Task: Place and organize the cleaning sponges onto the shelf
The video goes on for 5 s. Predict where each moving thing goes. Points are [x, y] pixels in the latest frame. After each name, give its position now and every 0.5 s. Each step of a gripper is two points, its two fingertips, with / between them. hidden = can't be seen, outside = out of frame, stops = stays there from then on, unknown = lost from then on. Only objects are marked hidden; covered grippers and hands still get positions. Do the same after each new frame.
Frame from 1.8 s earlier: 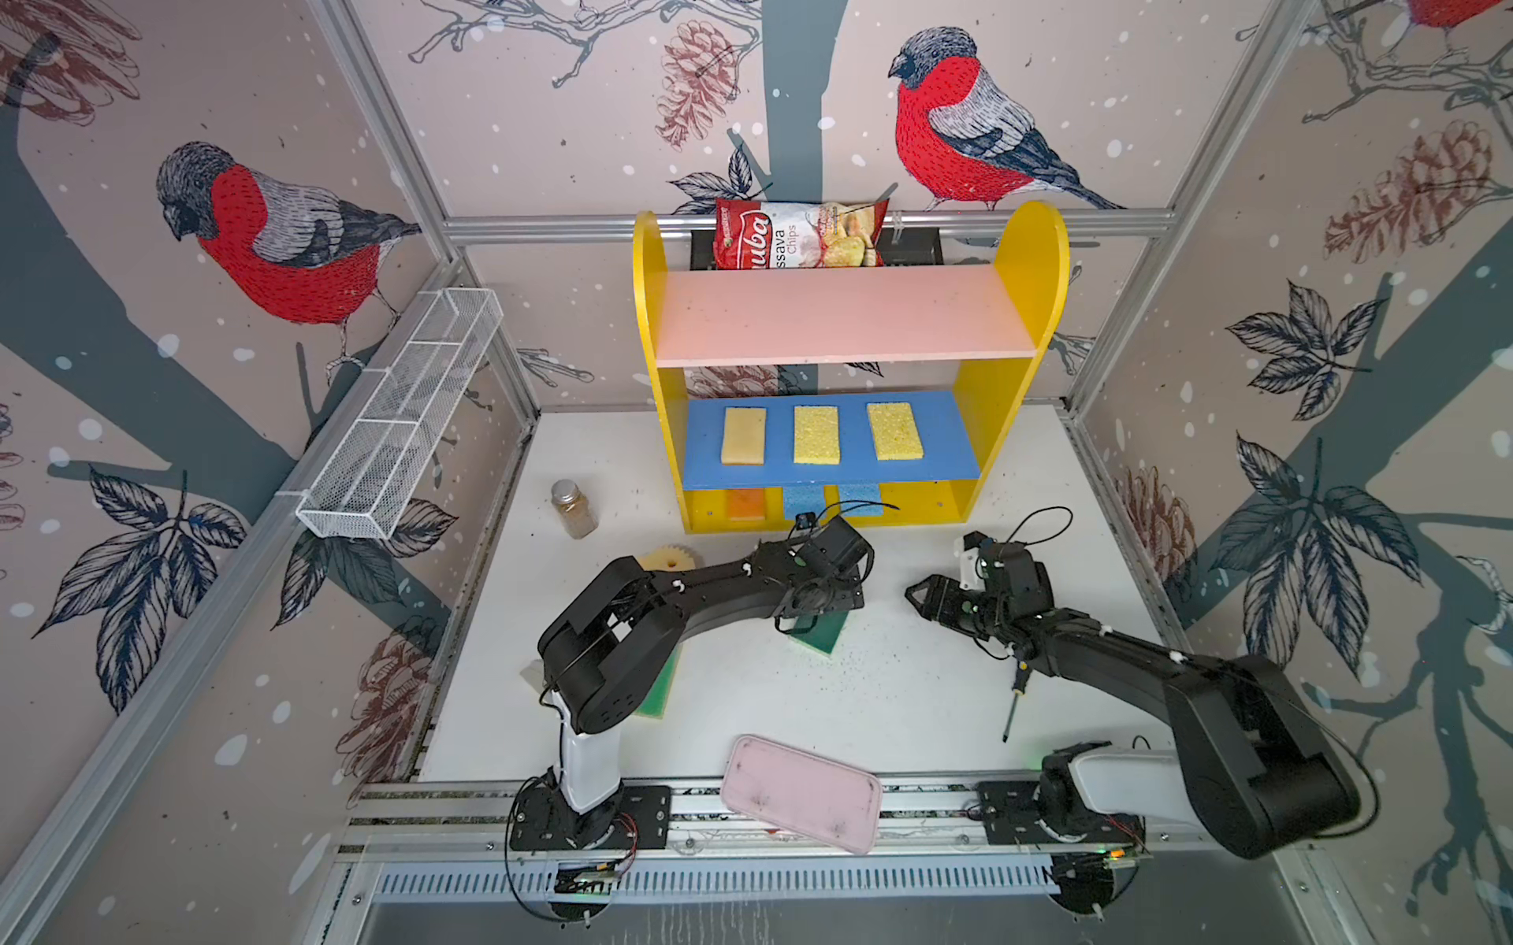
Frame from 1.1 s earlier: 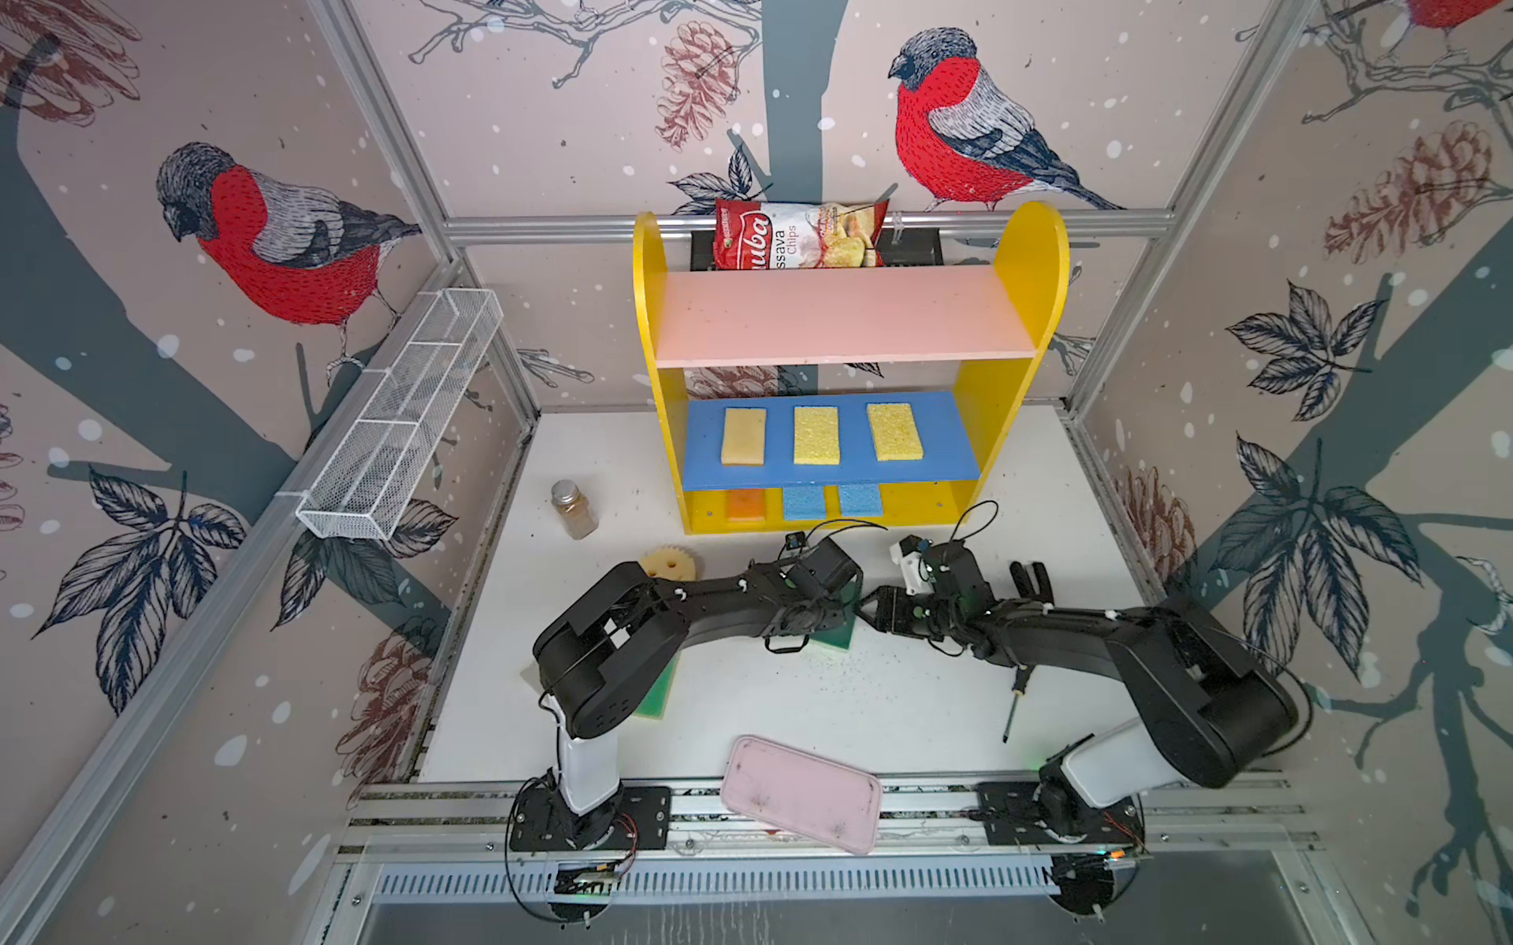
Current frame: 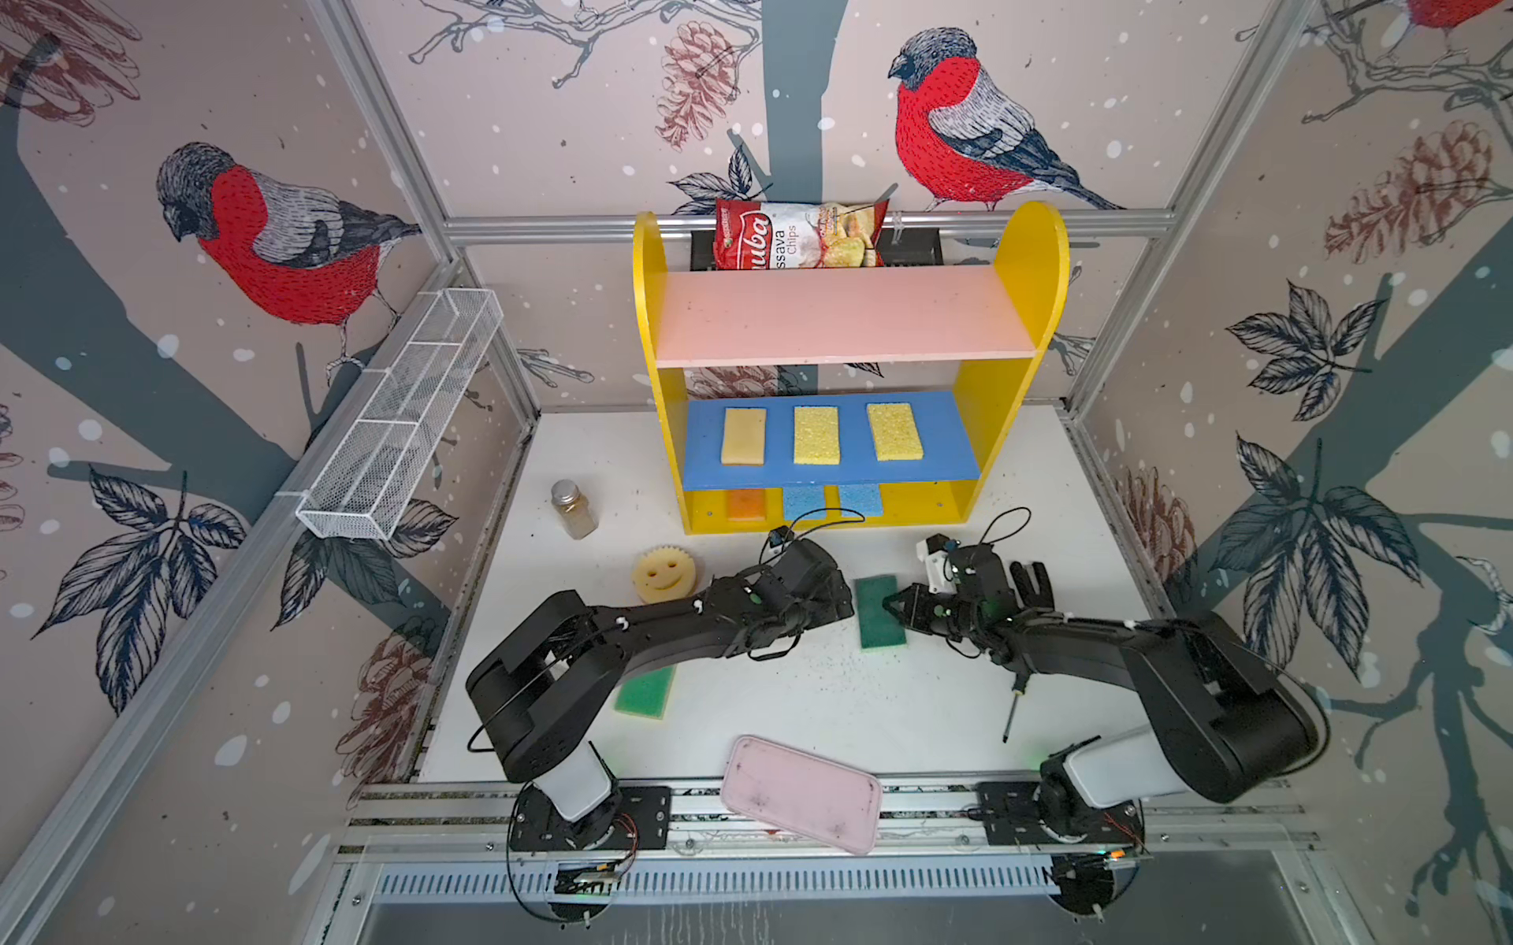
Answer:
dark green sponge: [877, 610] [875, 607] [875, 607] [877, 607] [879, 603] [853, 553] [800, 460] [765, 339] [727, 280] [734, 295] [735, 309]
robot's left gripper: [803, 610]/[850, 595] [847, 605]/[872, 596] [852, 603]/[884, 593] [857, 603]/[886, 595] [866, 592]/[869, 591] [854, 543]/[858, 542] [787, 448]/[790, 448] [773, 314]/[778, 313] [710, 275]/[714, 275] [724, 291]/[728, 291] [726, 298]/[730, 298]
robot's right gripper: [884, 604]/[886, 605] [879, 599]/[880, 599] [878, 601]/[879, 601] [880, 599]/[881, 599] [876, 595]/[880, 598] [899, 573]/[916, 571] [942, 501]/[967, 506] [835, 404]/[865, 400] [786, 338]/[819, 333] [730, 314]/[761, 306] [726, 319]/[740, 315]

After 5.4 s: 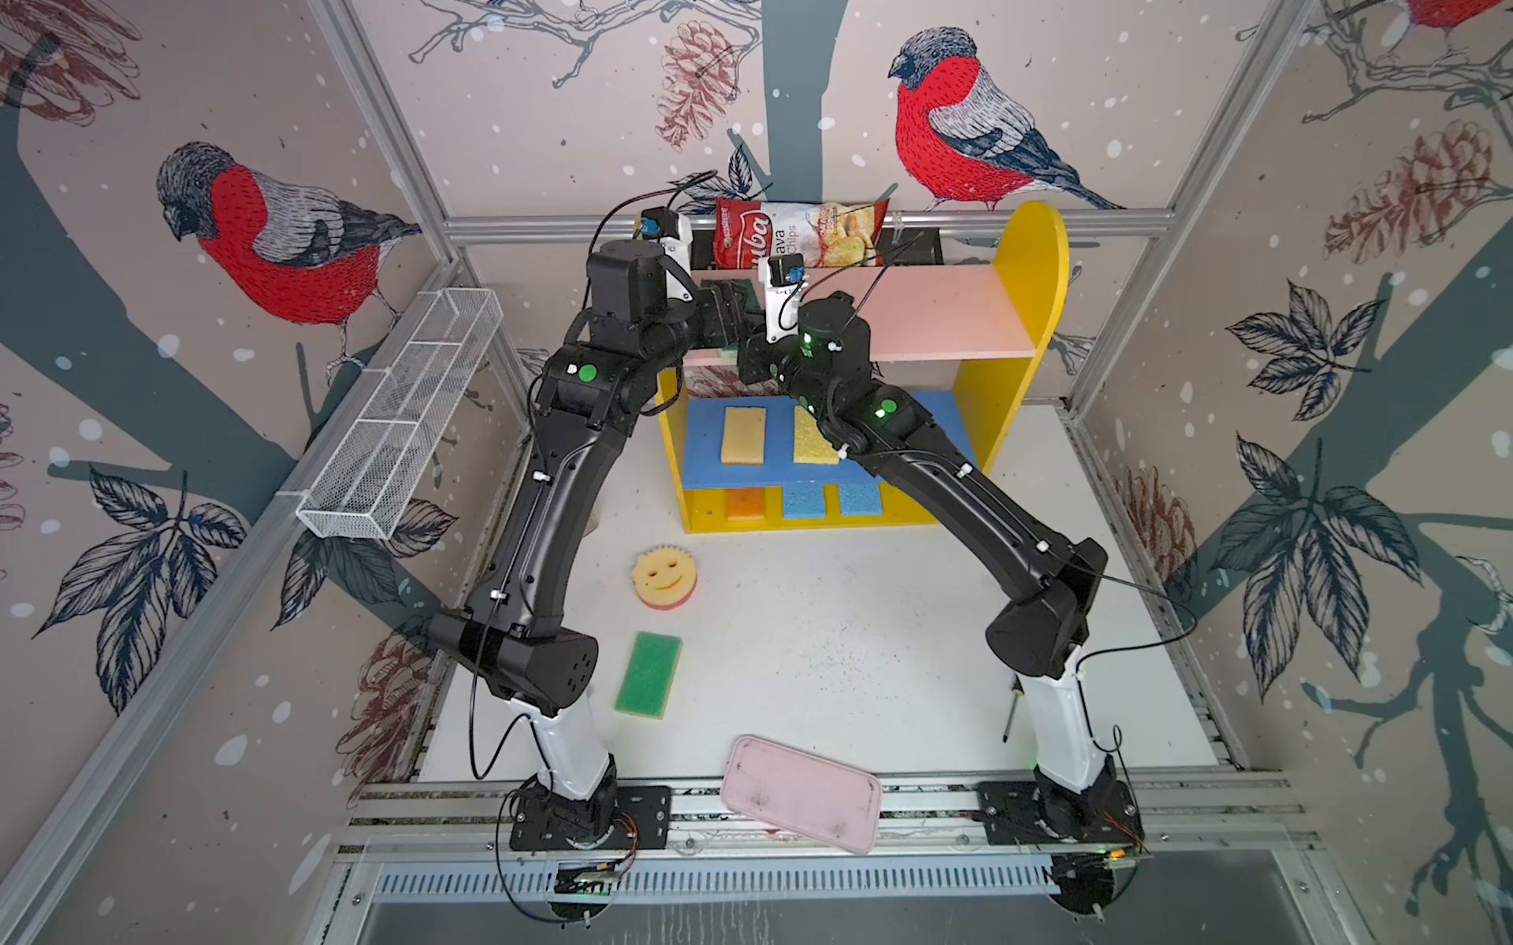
robot's left gripper: [705, 297]/[750, 293] [685, 325]/[731, 323] [692, 333]/[724, 332] [730, 353]/[732, 353] [745, 360]/[747, 360] [702, 343]/[704, 343] [688, 336]/[690, 335] [674, 341]/[681, 340] stops
robot's right gripper: [730, 318]/[742, 315] [739, 309]/[751, 307] [794, 290]/[804, 289] [780, 309]/[785, 309] [782, 319]/[787, 319] [778, 323]/[783, 322] [746, 311]/[762, 310] [731, 309]/[751, 307] [732, 314]/[755, 312] [747, 322]/[771, 320] [719, 332]/[739, 330]

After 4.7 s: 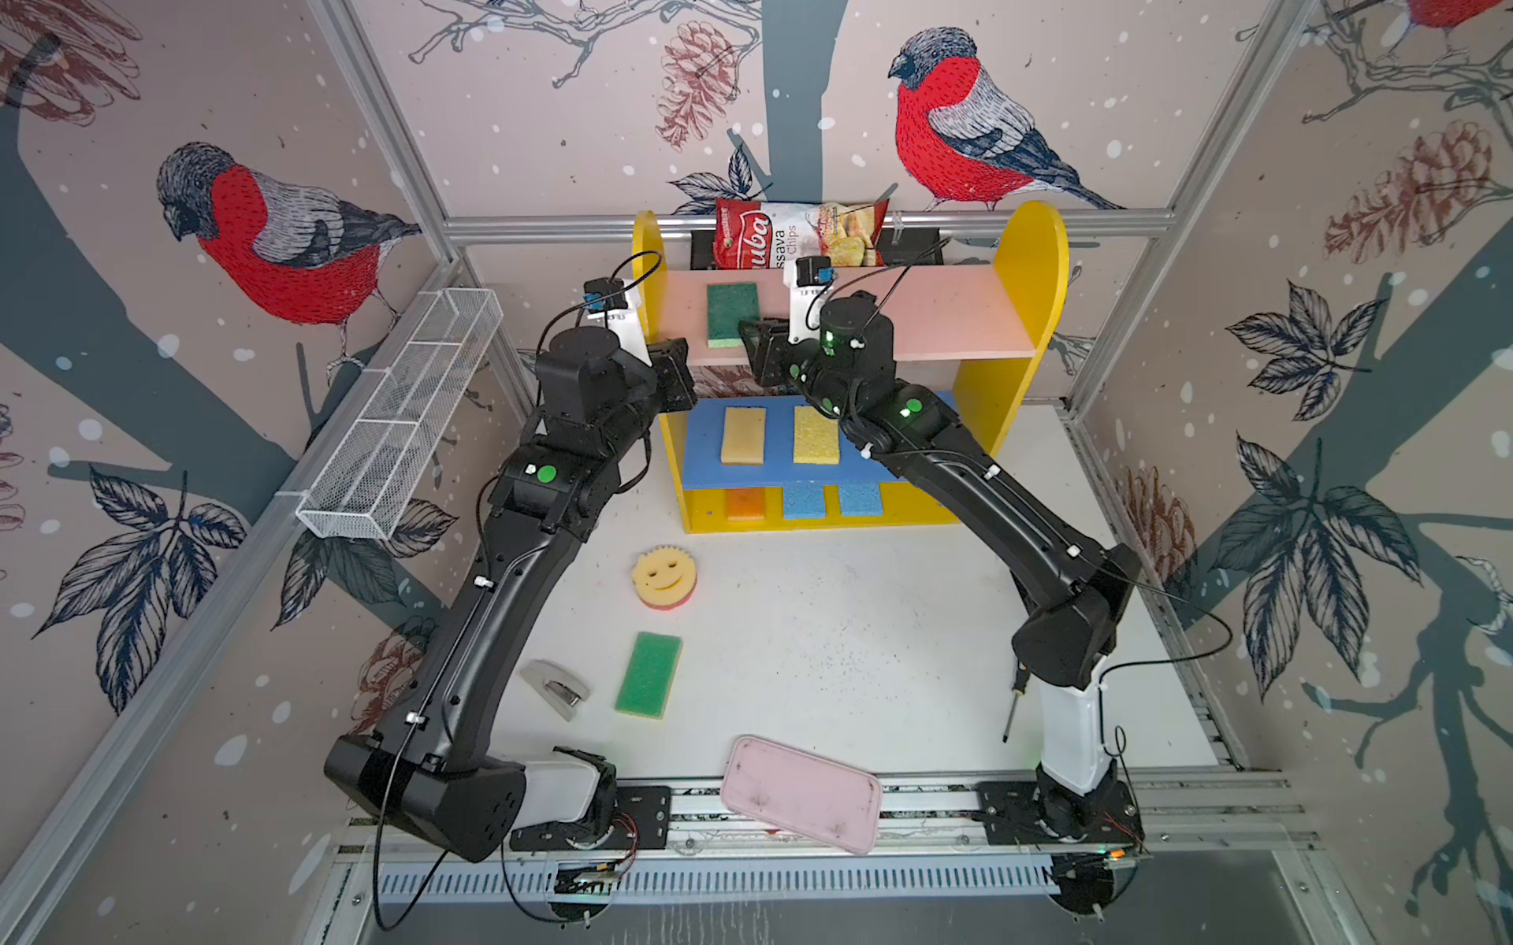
robot's left gripper: [678, 344]/[685, 342] [681, 346]/[688, 344] [682, 349]/[689, 348] [680, 350]/[690, 348] [700, 353]/[707, 352] [698, 351]/[705, 349] [708, 345]/[714, 344] [737, 337]/[740, 336] [744, 329]/[747, 328] [647, 370]/[669, 365] [602, 501]/[660, 485]
robot's right gripper: [738, 326]/[759, 324] [721, 332]/[741, 330] [733, 323]/[751, 322] [740, 325]/[765, 324] [769, 339]/[794, 338] [796, 358]/[819, 359] [830, 398]/[841, 398] [850, 399]/[861, 400] [867, 400]/[877, 401] [838, 469]/[853, 468] [730, 601]/[763, 587]

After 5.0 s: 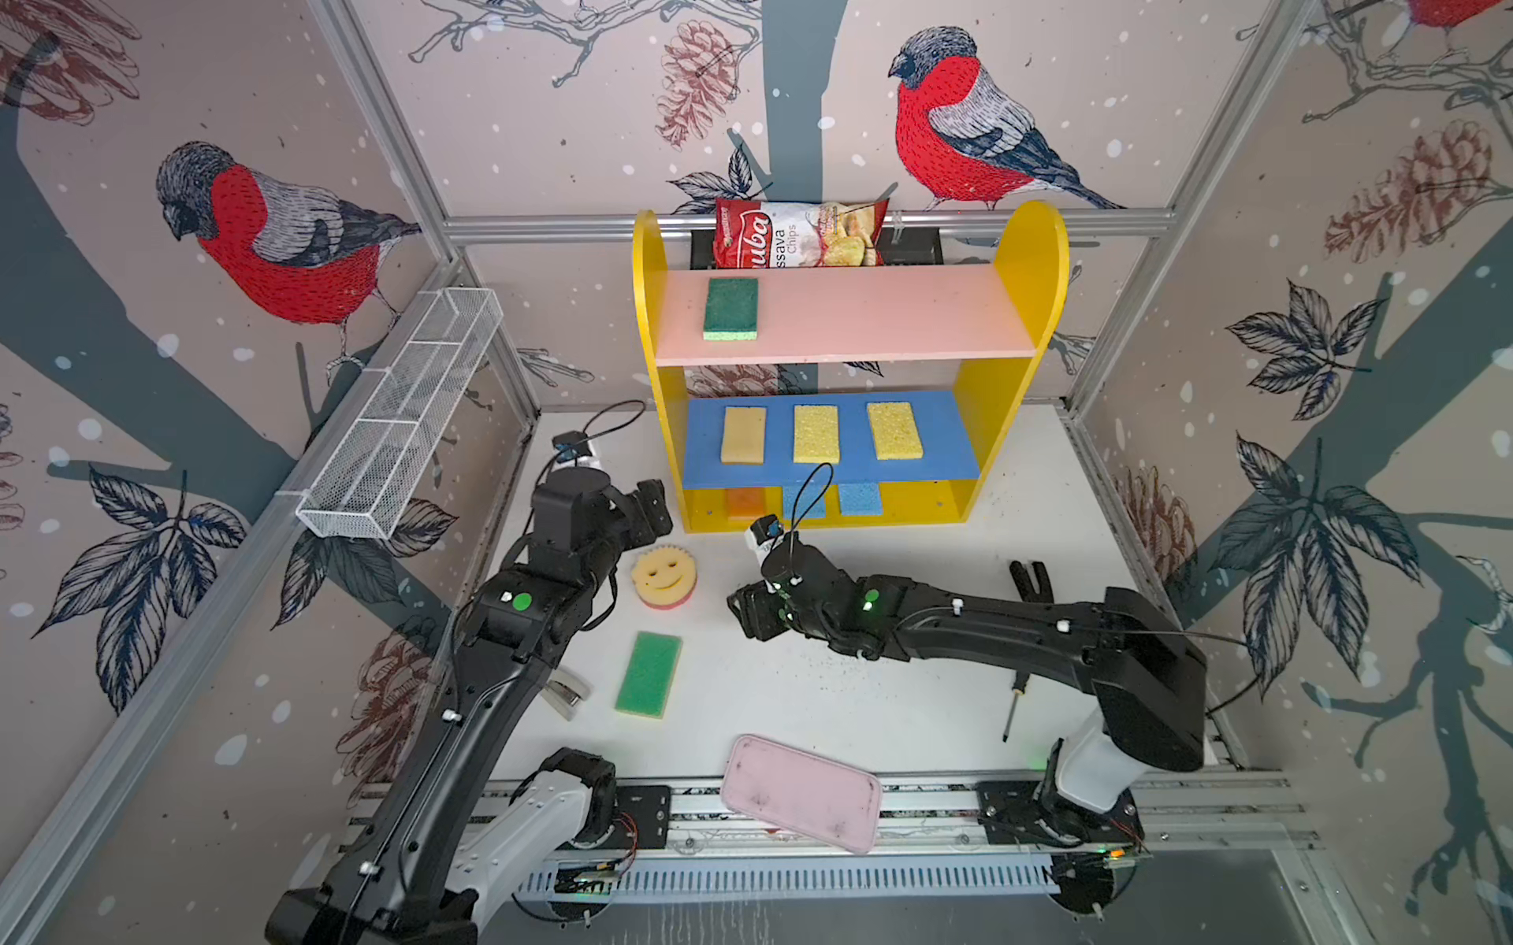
light green and yellow sponge: [648, 673] [648, 673] [648, 673] [648, 673] [648, 673] [667, 664] [688, 645] [688, 643] [709, 613] [730, 583] [772, 538]
robot's left gripper: [602, 501]/[660, 485] [626, 586]/[681, 567] [655, 663]/[701, 641] [642, 676]/[683, 651] [607, 687]/[660, 648] [657, 680]/[687, 662] [674, 646]/[714, 624] [635, 675]/[673, 648] [661, 661]/[684, 647] [711, 595]/[713, 594] [770, 530]/[772, 529]
robot's right gripper: [730, 601]/[763, 587] [730, 652]/[764, 635] [755, 649]/[789, 635] [753, 650]/[786, 635] [755, 649]/[787, 635] [760, 650]/[792, 636] [766, 645]/[798, 632] [761, 646]/[794, 634] [756, 647]/[788, 635] [770, 571]/[788, 565] [804, 523]/[831, 514]

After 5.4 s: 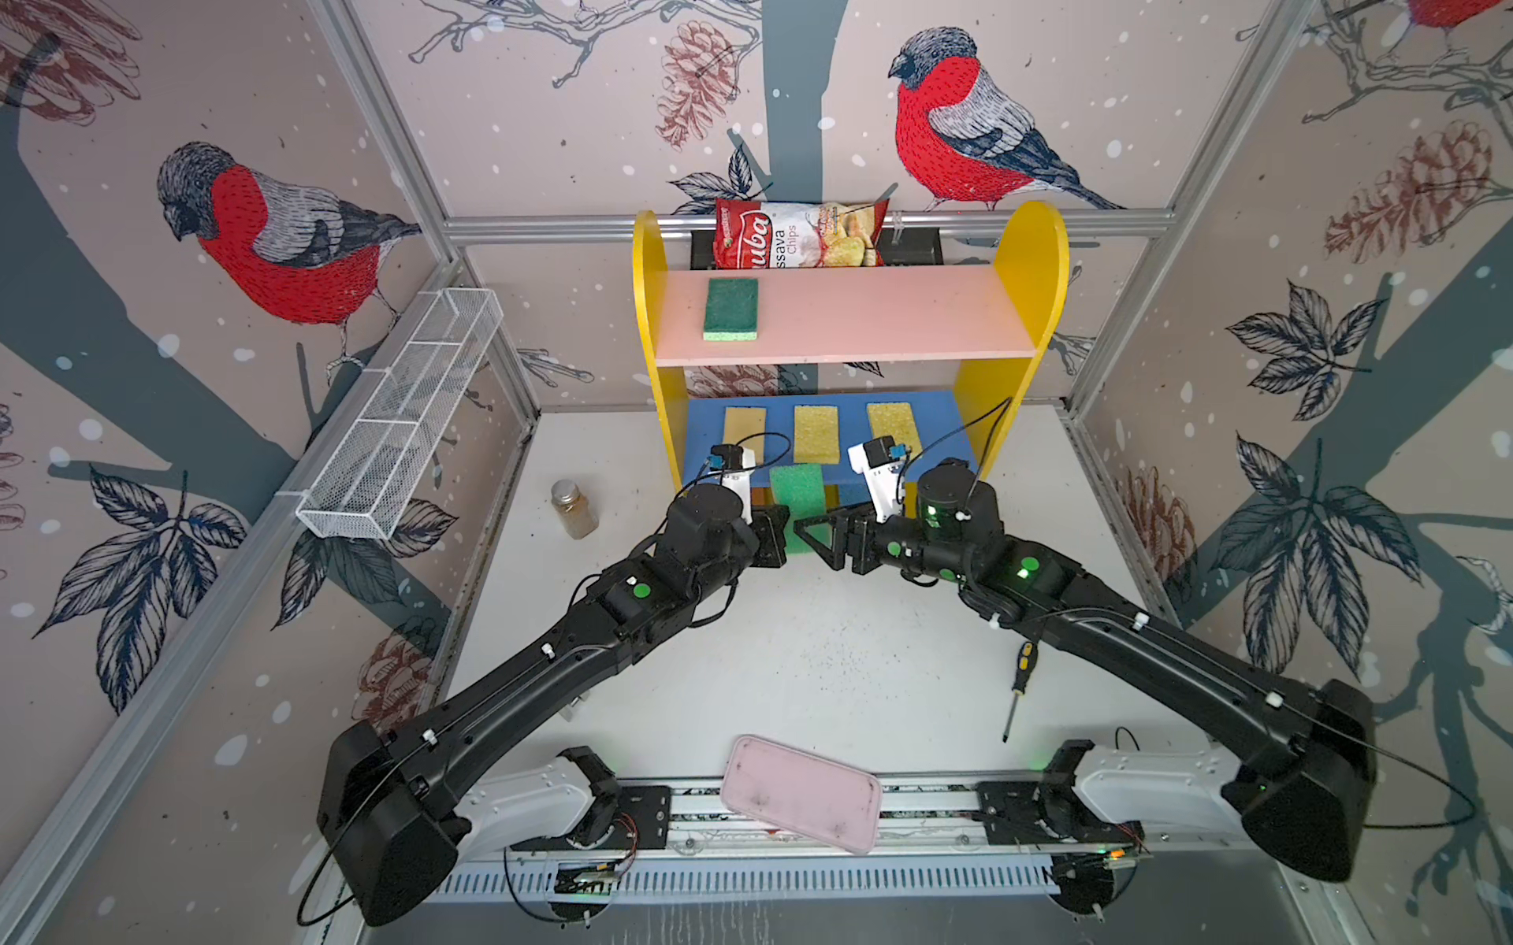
light green and yellow sponge: [799, 508] [792, 501] [787, 406] [802, 335] [812, 309] stops
robot's left gripper: [785, 510]/[788, 510] [778, 504]/[779, 504] [703, 470]/[766, 468] [605, 474]/[675, 464] [594, 475]/[667, 462] [598, 473]/[670, 460] [607, 472]/[679, 460] [608, 466]/[680, 453] [670, 369]/[732, 365] [748, 329]/[796, 327] [794, 309]/[816, 308]
robot's right gripper: [796, 526]/[825, 516] [794, 520]/[808, 516] [786, 425]/[787, 424] [802, 348]/[804, 348] [828, 324]/[830, 324] [822, 321]/[823, 321] [807, 318]/[830, 316] [811, 312]/[851, 309] [838, 324]/[879, 324] [832, 358]/[833, 358] [820, 353]/[820, 353]

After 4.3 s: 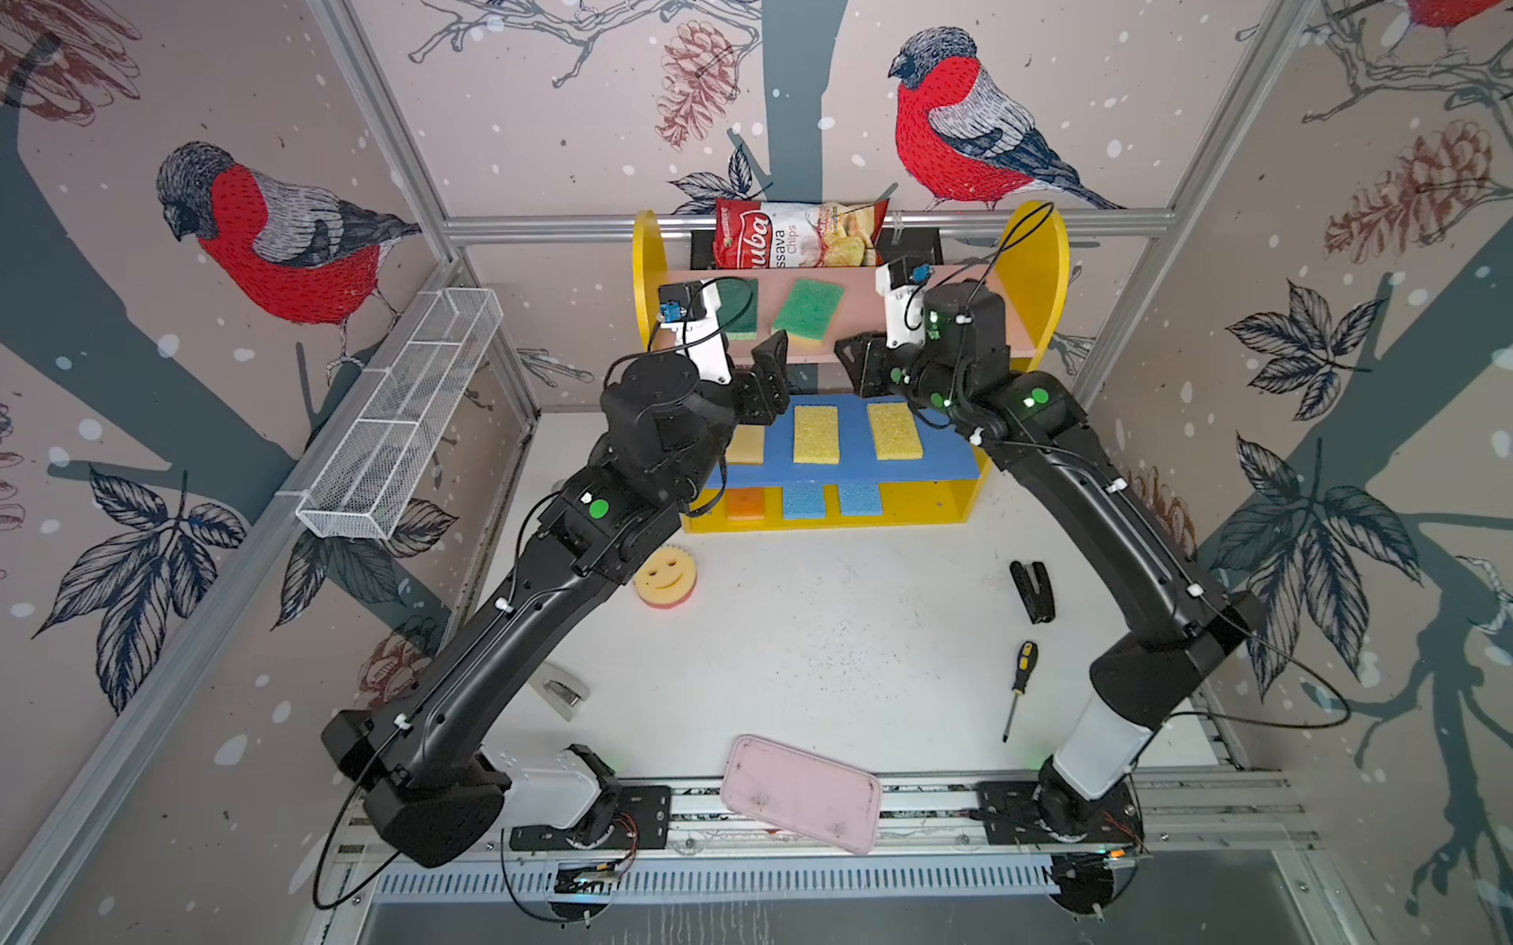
robot's left gripper: [728, 336]/[783, 334] [777, 320]/[814, 318] [794, 310]/[811, 309] [794, 296]/[801, 295] [788, 286]/[791, 285] [799, 294]/[801, 293] [816, 293]/[819, 292] [798, 265]/[803, 264] [719, 341]/[726, 340] [671, 376]/[681, 374] [666, 376]/[681, 374]
robot's right gripper: [835, 347]/[848, 346] [829, 359]/[831, 359] [821, 347]/[822, 347] [842, 333]/[843, 333] [794, 341]/[795, 341] [816, 336]/[818, 336] [852, 333]/[853, 333] [863, 347]/[864, 347] [872, 363]/[873, 363] [884, 391]/[884, 391] [874, 346]/[885, 347]

